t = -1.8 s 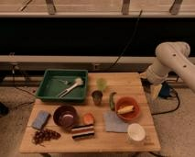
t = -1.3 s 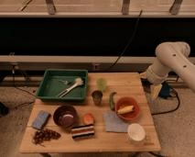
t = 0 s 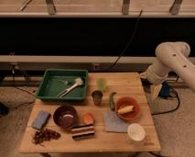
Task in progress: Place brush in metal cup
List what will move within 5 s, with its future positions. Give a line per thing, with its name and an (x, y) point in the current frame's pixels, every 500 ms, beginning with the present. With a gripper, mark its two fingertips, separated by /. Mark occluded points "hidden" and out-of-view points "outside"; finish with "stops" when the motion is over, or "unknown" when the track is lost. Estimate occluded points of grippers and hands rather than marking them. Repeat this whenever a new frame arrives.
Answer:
robot's right gripper: (151, 100)/(137, 82) (151, 100)/(137, 82) (146, 98)/(132, 81) (127, 93)/(113, 77) (113, 89)/(100, 74) (100, 88)/(87, 74) (90, 87)/(77, 74) (88, 87)/(75, 73) (88, 85)/(75, 71) (84, 82)/(72, 69) (81, 82)/(69, 69)

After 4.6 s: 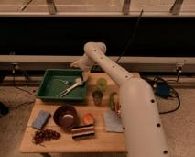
robot's right gripper: (83, 82)/(71, 69) (80, 82)/(68, 69) (78, 81)/(65, 68) (75, 83)/(63, 70) (76, 87)/(64, 75) (78, 90)/(66, 78) (79, 91)/(66, 79) (80, 89)/(67, 78) (81, 89)/(69, 78) (83, 90)/(73, 78) (83, 89)/(74, 76)

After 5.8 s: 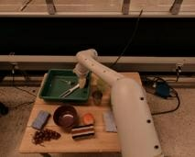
white dish brush: (74, 87) (74, 87) (74, 87) (74, 87) (74, 87) (74, 87) (74, 88) (74, 87) (71, 86) (70, 84) (71, 84)
robot's right gripper: (80, 89)/(73, 75) (82, 90)/(76, 76) (82, 91)/(76, 77) (82, 91)/(75, 77) (82, 91)/(75, 77) (83, 91)/(77, 78) (83, 90)/(79, 80) (80, 84)/(80, 83) (76, 81)/(76, 80) stops

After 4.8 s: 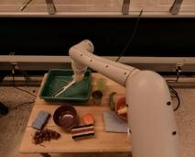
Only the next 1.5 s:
white dish brush: (70, 84) (73, 84) (77, 87) (82, 89)
robot's right gripper: (76, 80)/(76, 79) (80, 79)/(79, 78) (88, 78)/(88, 77) (93, 84)/(92, 83)

